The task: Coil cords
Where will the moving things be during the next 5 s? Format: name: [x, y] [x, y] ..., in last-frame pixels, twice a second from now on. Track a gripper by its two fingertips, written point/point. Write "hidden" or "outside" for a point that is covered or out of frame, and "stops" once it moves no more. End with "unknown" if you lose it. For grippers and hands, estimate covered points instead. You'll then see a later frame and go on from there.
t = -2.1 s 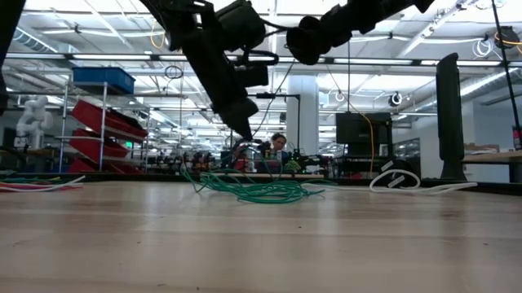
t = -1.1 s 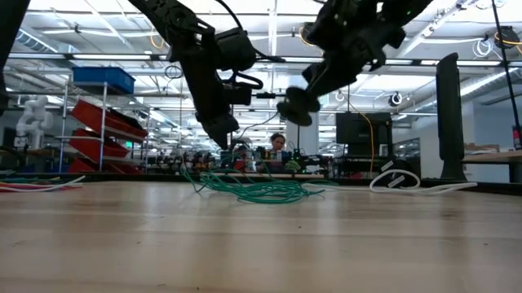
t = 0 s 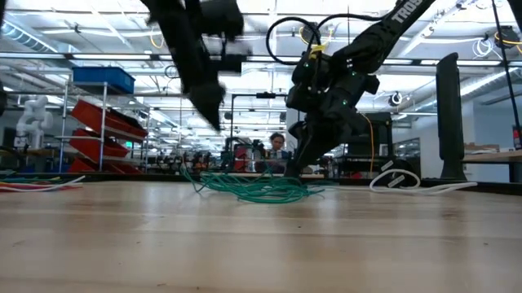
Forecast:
green cord: [255, 188] [255, 187] [254, 187] [253, 187] [247, 186] [247, 186] [245, 186] [236, 186] [222, 185] [226, 185] [228, 185]
black spool: [285, 173] [279, 173] [263, 173] [237, 173] [230, 173] stops
robot's left gripper: [216, 125]/[220, 130] [229, 58]/[232, 56] [223, 122]/[229, 135] [217, 100]/[229, 112] [210, 94]/[224, 103] [211, 90]/[226, 99] [209, 90]/[224, 100] [211, 89]/[225, 98] [210, 89]/[225, 99] [215, 90]/[230, 99] [241, 90]/[255, 103]
robot's right gripper: [300, 167]/[296, 168] [299, 171]/[294, 170] [269, 156]/[265, 154] [247, 173]/[243, 171] [237, 167]/[233, 166] [267, 138]/[259, 139] [358, 184]/[341, 188] [292, 188]/[278, 186] [274, 186]/[263, 184] [305, 133]/[292, 133] [380, 118]/[363, 124]

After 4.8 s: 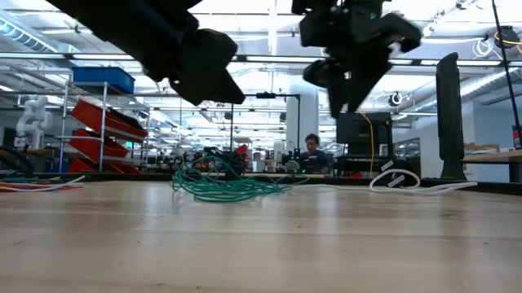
white cord: [404, 186] [404, 186] [404, 186] [404, 186] [404, 186] [404, 186] [404, 186] [400, 179] [408, 171] [417, 156] [420, 146]
black spool with labels: [397, 174] [397, 174] [397, 174] [397, 174] [397, 174] [396, 174] [396, 174] [387, 167] [382, 110] [399, 57] [400, 25]
robot's left gripper: [227, 88]/[242, 99] [294, 98]/[307, 107] [325, 97]/[336, 99] [334, 97]/[343, 95] [338, 103]/[348, 100] [338, 103]/[348, 100] [337, 107]/[346, 104] [328, 110]/[339, 109] [336, 102]/[343, 96] [348, 56]/[341, 39] [356, 31]/[348, 9]
robot's right gripper: [351, 113]/[336, 118] [444, 152]/[423, 154] [451, 142]/[443, 138] [413, 118]/[419, 113] [383, 134]/[389, 131] [380, 154]/[387, 153] [379, 170]/[383, 169] [369, 162]/[369, 162] [372, 97]/[372, 97] [427, 33]/[427, 33] outside

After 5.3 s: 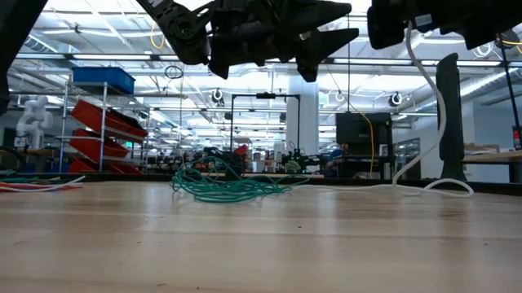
white cord: [416, 145] [410, 142] [409, 142] [408, 142] [411, 142] [410, 142] [409, 142] [409, 142] [405, 141] [400, 137] [396, 133]
black spool with labels: [388, 24] [382, 19] [378, 19] [375, 21] [377, 24] [376, 26] [377, 26] [377, 27] [375, 20] [367, 6] [356, 1]
robot's left gripper: [358, 29]/[349, 6] [364, 30]/[351, 4] [365, 16]/outside outside [394, 2]/outside [383, 2]/outside outside outside outside outside outside
robot's right gripper: outside outside outside outside outside outside outside outside [404, 4]/[389, 14] [427, 58]/[412, 69] [428, 132]/[416, 137]

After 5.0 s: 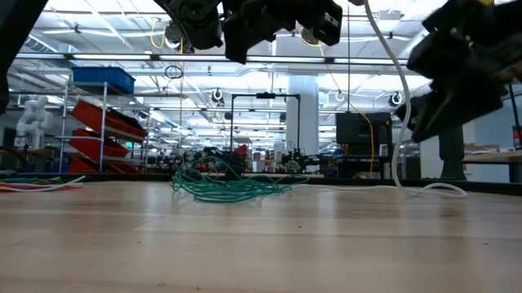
white cord: [396, 133] [397, 133] [398, 133] [395, 140] [393, 154] [394, 137] [409, 130] [420, 138] [412, 144] [406, 148] [371, 144]
black spool with labels: [356, 1] hidden hidden [355, 27] [348, 91] [341, 126] [340, 128] [351, 79] [365, 36] [356, 53] [330, 107]
robot's left gripper: outside outside outside outside [348, 85]/[344, 80] [335, 117]/[335, 117] [330, 120]/[331, 120] [355, 74]/[357, 71] [367, 23]/[368, 15] [351, 52]/[348, 42] [326, 103]/[323, 96]
robot's right gripper: [428, 132]/[416, 137] [414, 164]/[405, 165] [393, 176]/[386, 176] [387, 173]/[387, 173] [380, 135]/[380, 135] [381, 88]/[381, 88] [405, 75]/[405, 75] [408, 88]/[408, 88] [382, 121]/[382, 121] [370, 130]/[370, 130] [351, 108]/[351, 108]

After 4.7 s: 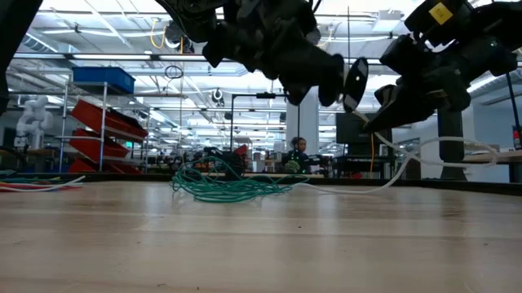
white cord: [405, 155] [348, 137] [365, 137] [368, 155] [358, 180] [357, 177] stops
black spool with labels: [343, 82] [321, 124] [335, 101] [324, 127] [295, 187] stops
robot's left gripper: [338, 75]/[335, 65] [321, 121]/[322, 117] [338, 91]/[341, 88] [341, 55]/[344, 52] [332, 80]/[333, 78] [308, 106]/[306, 105] [288, 156]/[288, 154] [287, 161]/[286, 159] [292, 163]/[290, 162] [290, 175]/[290, 177] [301, 165]/[302, 166]
robot's right gripper: [365, 130]/[365, 130] [348, 92]/[348, 92] [351, 83]/[351, 83] [356, 88]/[355, 88] [369, 103]/[367, 104] [382, 131]/[373, 134] [376, 139]/[366, 141] [379, 138]/[368, 140] [379, 138]/[368, 140] [378, 137]/[368, 139] [375, 134]/[365, 136]

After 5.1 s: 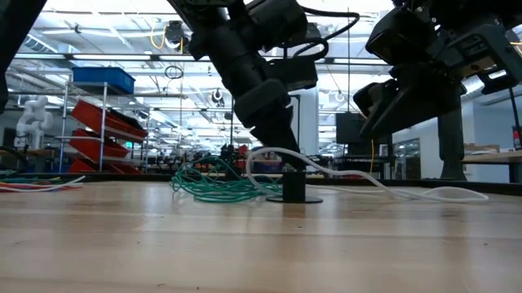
white cord: [355, 179] [355, 179] [355, 179] [359, 179] [357, 179] [359, 179] [361, 179] [363, 176] [366, 178] [372, 184] [377, 190]
black spool with labels: [294, 188] [294, 188] [294, 188] [305, 188] [302, 187] [307, 187] [312, 186] [316, 183] [316, 180] [312, 178] [308, 176]
robot's left gripper: [299, 166]/[299, 168] [301, 165]/[300, 167] [295, 168]/[292, 169] [308, 187]/[308, 189] [304, 181]/[303, 183] [312, 186]/[311, 192] [312, 183]/[311, 186] [313, 182]/[312, 184] [318, 154]/[317, 155] [316, 134]/[316, 134] [302, 137]/[302, 139]
robot's right gripper: [375, 134]/[365, 136] [375, 134]/[365, 136] [375, 134]/[365, 136] [375, 134]/[364, 136] [375, 135]/[365, 137] [376, 134]/[366, 137] [376, 134]/[366, 137] [380, 146]/[370, 147] [382, 147]/[375, 146] [381, 157]/[376, 156] [367, 149]/[366, 149]

